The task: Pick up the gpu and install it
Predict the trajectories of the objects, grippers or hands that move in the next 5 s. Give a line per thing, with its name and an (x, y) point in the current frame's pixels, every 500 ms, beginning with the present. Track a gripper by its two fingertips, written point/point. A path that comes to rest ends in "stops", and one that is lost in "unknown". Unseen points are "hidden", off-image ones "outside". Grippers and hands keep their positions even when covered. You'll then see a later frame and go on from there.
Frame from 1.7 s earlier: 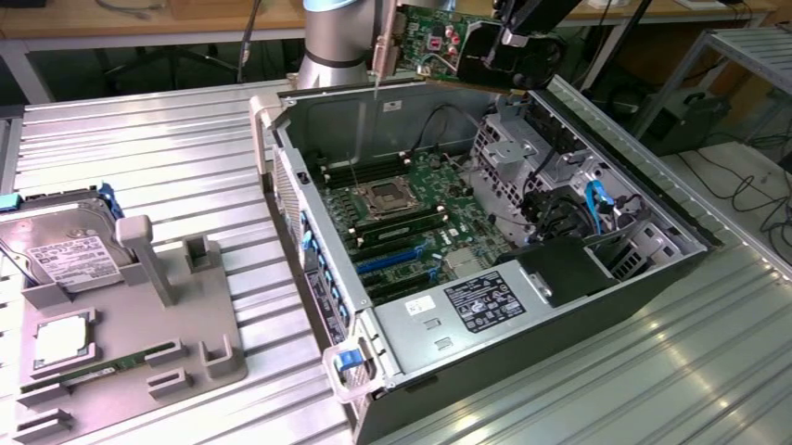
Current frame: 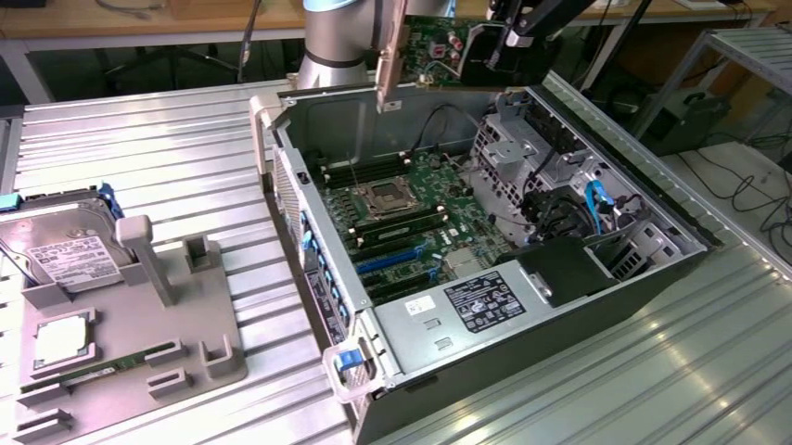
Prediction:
graphics card with black fan: (469, 53) (469, 55) (469, 60) (469, 64) (470, 67) (470, 70) (470, 72) (470, 73) (470, 76) (470, 82) (467, 92)
gripper: (490, 54)/(499, 65) (490, 54)/(500, 65) (489, 58)/(499, 68) (488, 62)/(498, 73) (489, 64)/(500, 75) (491, 66)/(502, 76) (491, 67)/(503, 77) (491, 68)/(502, 78) (490, 71)/(502, 81) (489, 76)/(501, 86) (486, 85)/(497, 95)

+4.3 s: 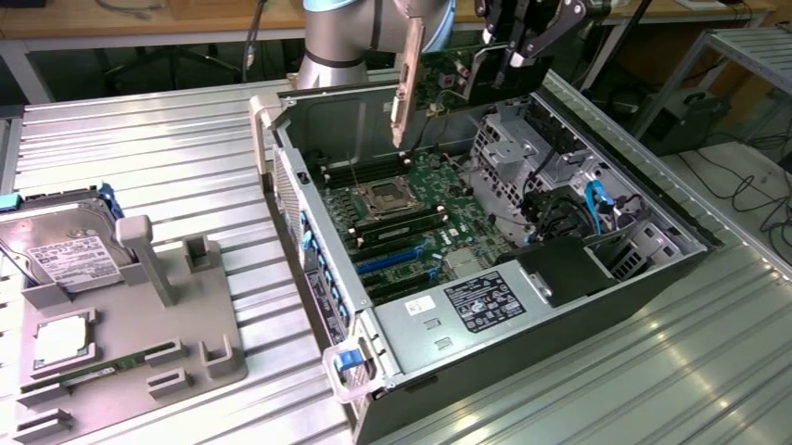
graphics card with black fan: (470, 79) (468, 88) (465, 98) (462, 107) (459, 116) (456, 122) (454, 128) (452, 133) (450, 138) (448, 142) (446, 146)
gripper: (490, 73)/(502, 83) (487, 81)/(499, 92) (484, 90)/(496, 100) (481, 98)/(492, 109) (478, 106)/(489, 116) (476, 113)/(487, 123) (474, 120)/(484, 130) (472, 125)/(481, 136) (470, 130)/(479, 141) (469, 137)/(478, 148) (467, 143)/(475, 154)

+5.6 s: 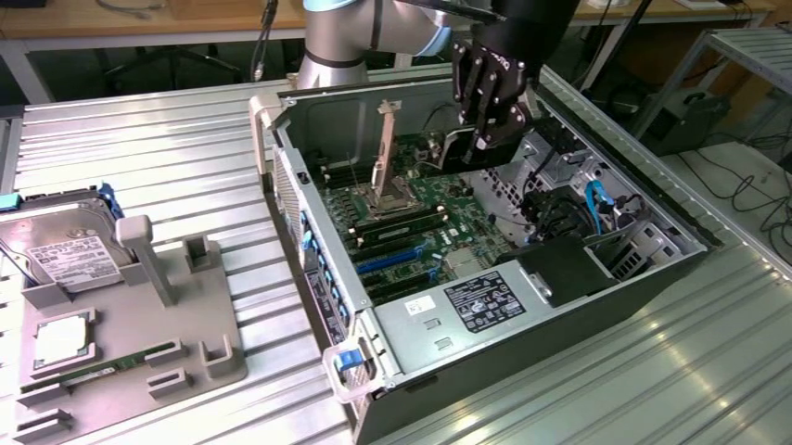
graphics card with black fan: (444, 151) (441, 156) (437, 161) (434, 167) (431, 174) (429, 180) (426, 185) (423, 188) (419, 193) (415, 199) (412, 202)
gripper: (465, 147)/(473, 158) (463, 152)/(470, 163) (457, 157)/(464, 168) (454, 162)/(461, 173) (452, 168)/(459, 179) (450, 174)/(457, 185) (448, 180)/(455, 191) (443, 183)/(450, 193) (442, 187)/(448, 197) (436, 190)/(442, 200) (432, 192)/(439, 202)

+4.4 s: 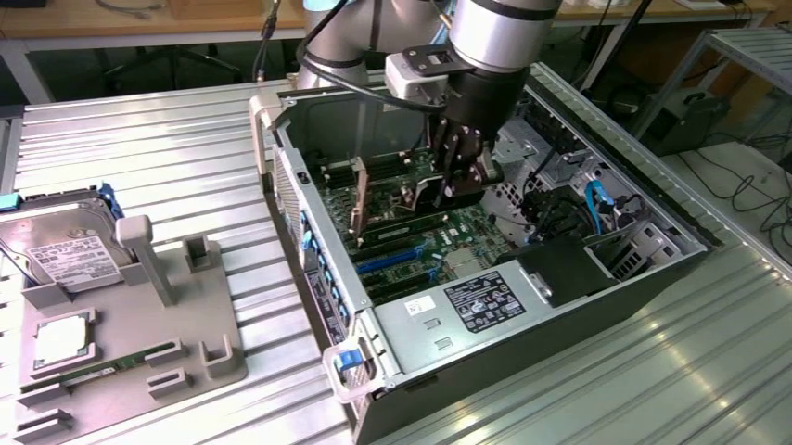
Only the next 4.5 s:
graphics card with black fan: (416, 198) (413, 202) (410, 205) (408, 209) (405, 212) (404, 214) (401, 216) (398, 219) (395, 224) (392, 227)
gripper: (438, 191)/(444, 201) (433, 191)/(440, 201) (426, 195)/(433, 205) (422, 200)/(429, 210) (420, 205)/(426, 215) (420, 207)/(426, 217) (419, 207)/(426, 218) (418, 211)/(424, 221) (416, 216)/(422, 226) (412, 220)/(418, 230)

